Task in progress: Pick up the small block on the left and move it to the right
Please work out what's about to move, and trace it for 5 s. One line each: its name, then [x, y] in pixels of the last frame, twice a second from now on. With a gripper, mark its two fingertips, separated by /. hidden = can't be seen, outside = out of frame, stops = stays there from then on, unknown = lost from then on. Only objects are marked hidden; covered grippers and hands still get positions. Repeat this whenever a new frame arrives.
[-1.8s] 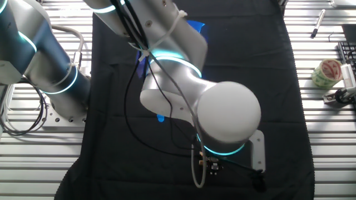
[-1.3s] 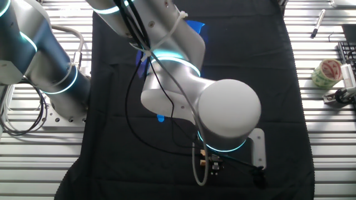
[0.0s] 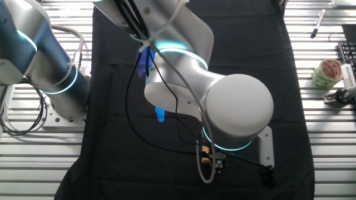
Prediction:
small wooden block: [210, 154] [209, 155] [208, 156] [210, 151] [213, 141] [215, 135] [217, 131] stops
robot gripper: [213, 162]/[213, 147] [212, 162]/[212, 148] [211, 163]/[211, 148] [213, 159]/[213, 144] [216, 150]/[216, 135] [218, 144]/[218, 128] [220, 140]/[220, 124] stops

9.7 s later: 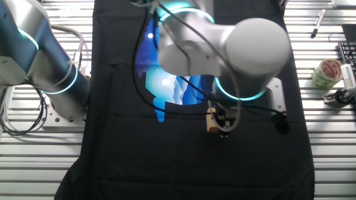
small wooden block: [216, 120] [215, 111] [210, 104] [210, 100] [210, 93] [210, 87] [210, 84] [211, 80] [212, 77] stops
robot gripper: [220, 129]/[218, 113] [218, 119]/[217, 103] [212, 113]/[213, 97] [213, 109]/[214, 93] [211, 102]/[214, 86] [211, 96]/[214, 79] [210, 92]/[213, 76] [211, 88]/[214, 72] [214, 85]/[216, 69] stops

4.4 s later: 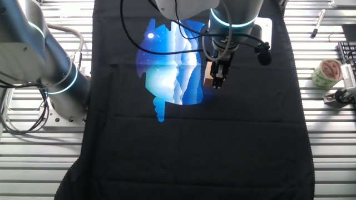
robot gripper: [215, 83]/[217, 67] [215, 83]/[217, 67] [215, 83]/[217, 67] [216, 83]/[217, 67] [218, 84]/[217, 68] [219, 84]/[216, 68] [219, 84]/[216, 68] [217, 83]/[215, 67] [216, 84]/[215, 68] [214, 82]/[213, 66] [212, 77]/[212, 61]

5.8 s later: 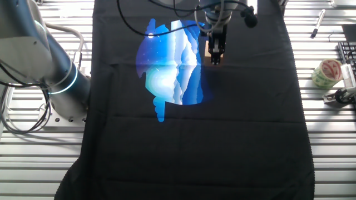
small wooden block: [214, 53] [214, 44] [213, 39] [213, 37] [214, 37] [213, 38] [212, 42] [211, 44] stops
robot gripper: [215, 61]/[215, 46] [214, 52]/[215, 36] [214, 47]/[215, 31] [215, 45]/[216, 29] [215, 44]/[216, 29] [215, 46]/[215, 31] [214, 49]/[214, 34] [213, 51]/[213, 36] [212, 52]/[212, 37] stops

